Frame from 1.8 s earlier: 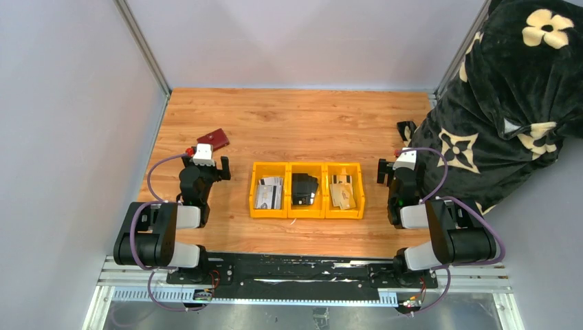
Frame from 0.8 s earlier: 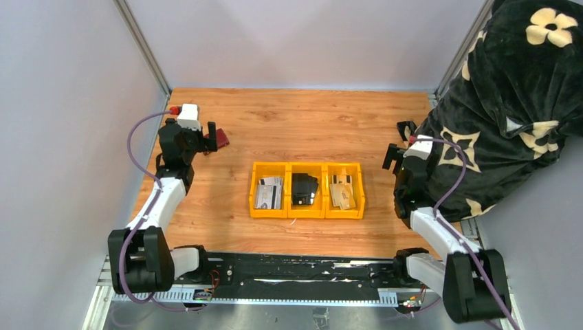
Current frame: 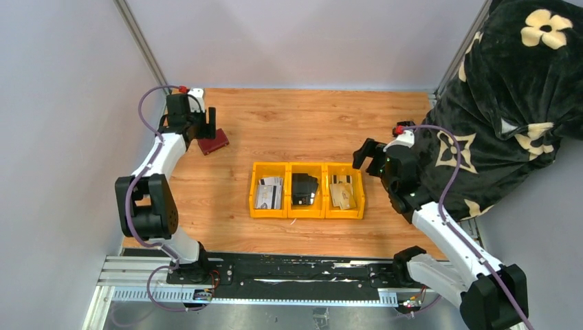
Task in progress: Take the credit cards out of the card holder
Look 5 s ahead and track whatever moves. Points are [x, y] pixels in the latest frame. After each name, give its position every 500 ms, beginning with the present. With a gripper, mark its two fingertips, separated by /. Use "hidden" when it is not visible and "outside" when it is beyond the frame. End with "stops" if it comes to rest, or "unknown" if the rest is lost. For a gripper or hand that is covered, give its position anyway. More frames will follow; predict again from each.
red card holder: [213, 141] [213, 141] [213, 141] [213, 141] [216, 143] [217, 143] [217, 143] [217, 143] [217, 144] [224, 150] [219, 155]
robot's left gripper: [194, 129]/[214, 130] [197, 133]/[207, 132] [194, 135]/[205, 132] [194, 137]/[204, 135] [196, 141]/[210, 136] [203, 143]/[211, 138] [198, 143]/[205, 139] [201, 142]/[208, 137] [205, 142]/[208, 140] [213, 143]/[213, 143] [215, 144]/[215, 144]
robot's right gripper: [355, 153]/[379, 158] [315, 171]/[340, 169] [312, 177]/[336, 173] [312, 179]/[337, 176] [316, 180]/[340, 178] [316, 182]/[341, 179] [316, 184]/[341, 182] [316, 185]/[340, 183] [315, 185]/[339, 183] [313, 188]/[336, 186] [317, 185]/[323, 184]

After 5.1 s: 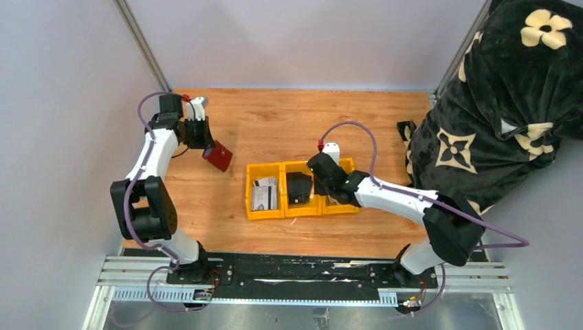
red card holder: [218, 156] [218, 171] [231, 182] [244, 193] [248, 196] [251, 200] [254, 203] [255, 198] [252, 185] [244, 164] [245, 162]
yellow three-compartment bin with cards: [302, 189] [304, 169] [303, 161] [302, 153] stops
robot's left gripper: [216, 146]/[216, 146] [219, 162]/[219, 162] [238, 184]/[238, 184] [245, 186]/[245, 186] [250, 183]/[250, 184] [249, 192]/[249, 192] [241, 178]/[252, 204] [249, 198]/[252, 210] [244, 187]/[247, 191] [236, 167]/[240, 170] [240, 168]/[244, 170]
robot's right gripper: [317, 184]/[323, 183] [319, 165]/[325, 165] [316, 148]/[324, 149] [301, 137]/[322, 135] [269, 197]/[277, 181] [260, 208]/[263, 194] [262, 209]/[262, 207] [267, 207]/[267, 205] [264, 182]/[279, 166] [247, 167]/[266, 158] [245, 163]/[259, 158]

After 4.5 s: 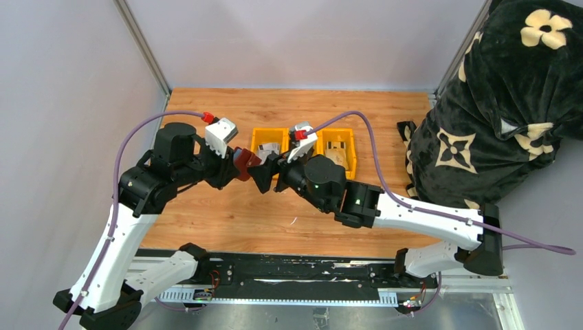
red card holder: [244, 164] [245, 162] [245, 160] [246, 159] [250, 165] [252, 177] [254, 180] [254, 186] [253, 182] [252, 180] [253, 186]
robot's left gripper: [236, 168]/[240, 171] [239, 167]/[243, 170] [239, 166]/[243, 169] [240, 164]/[244, 167] [242, 168]/[246, 171] [244, 186]/[246, 190] [246, 183]/[248, 188] [247, 189]/[248, 195] [248, 187]/[249, 193] [248, 185]/[249, 191] [247, 191]/[247, 197]
robot's right gripper: [248, 168]/[268, 159] [246, 164]/[259, 159] [246, 158]/[253, 156] [254, 155]/[254, 155] [272, 150]/[274, 149] [270, 190]/[280, 171] [267, 210]/[267, 186] [264, 192]/[267, 169] [256, 185]/[255, 167] [257, 182]/[254, 165] [262, 183]/[256, 162]

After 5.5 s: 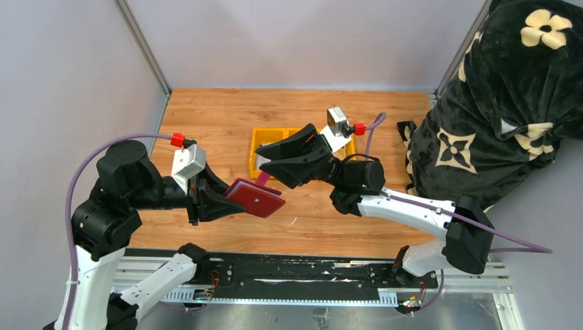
red card holder: [255, 198] [252, 200] [262, 199] [267, 201] [252, 216] [247, 215] [254, 206] [257, 208] [257, 206] [258, 205] [259, 191]
robot's left gripper: [245, 201]/[246, 207] [244, 203]/[244, 209] [243, 202]/[243, 208] [242, 190]/[245, 226] [243, 196]/[245, 211] [244, 202]/[244, 202] [250, 194]/[250, 194] [253, 195]/[253, 195] [253, 198]/[253, 198] [253, 198]/[253, 198] [237, 178]/[243, 213]
robot's right gripper: [261, 164]/[256, 150] [260, 171]/[257, 159] [257, 166]/[257, 166] [252, 177]/[252, 177] [229, 190]/[229, 190] [236, 202]/[240, 181] [278, 224]/[281, 196] [272, 221]/[274, 194] [265, 202]/[270, 175] [264, 197]/[264, 190] [267, 185]/[267, 185]

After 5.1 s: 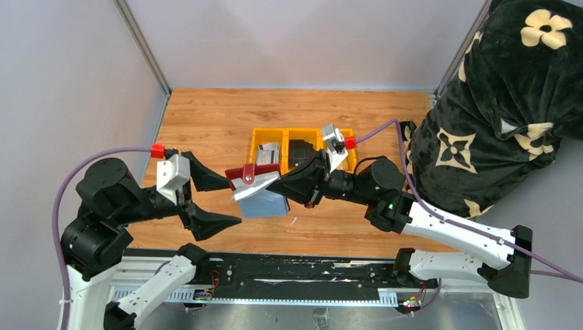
red card holder: [259, 190] [251, 195] [246, 195] [252, 186] [253, 183] [252, 183] [251, 180] [251, 185] [251, 190] stops
robot's left gripper: [237, 183]/[242, 217] [240, 192]/[242, 204] [241, 193]/[241, 193] [246, 181]/[246, 182] [246, 184]/[246, 184] [246, 185]/[246, 185] [245, 185]/[245, 185] [243, 186]/[243, 186] [247, 191]/[247, 192] [246, 186]/[248, 198] [228, 172]/[236, 210]
robot's right gripper: [266, 183]/[266, 183] [255, 190]/[255, 190] [257, 203]/[255, 189] [271, 221]/[268, 206] [271, 205]/[271, 199] [271, 210]/[271, 200] [273, 201]/[273, 196] [266, 190]/[267, 181] [262, 203]/[260, 177] [258, 191]/[257, 191] [261, 189]/[261, 188]

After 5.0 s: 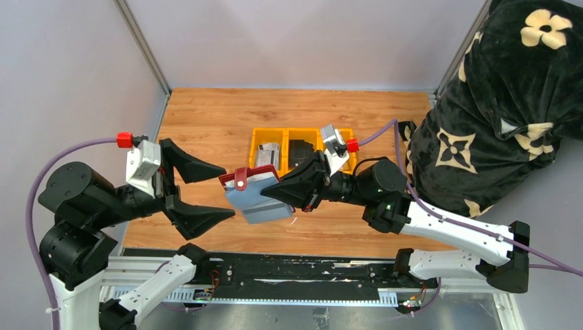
red card holder: [255, 193] [245, 193] [247, 188] [249, 184] [251, 181] [250, 177] [249, 181] [249, 189] [248, 189] [255, 194] [255, 202]
robot's left gripper: [227, 169]/[235, 207] [237, 187]/[242, 206] [240, 190]/[241, 190] [245, 187]/[245, 188] [245, 189]/[245, 190] [245, 187]/[245, 188] [244, 189]/[244, 189] [243, 192]/[243, 192] [243, 193]/[243, 193] [232, 169]/[241, 192] [229, 168]/[239, 204]
robot's right gripper: [261, 188]/[261, 188] [250, 189]/[250, 188] [266, 214]/[262, 195] [271, 213]/[269, 202] [269, 211]/[268, 200] [267, 200]/[267, 194] [265, 203]/[265, 186] [267, 207]/[263, 180] [257, 195]/[254, 173] [261, 186]/[260, 185] [258, 199]/[258, 197]

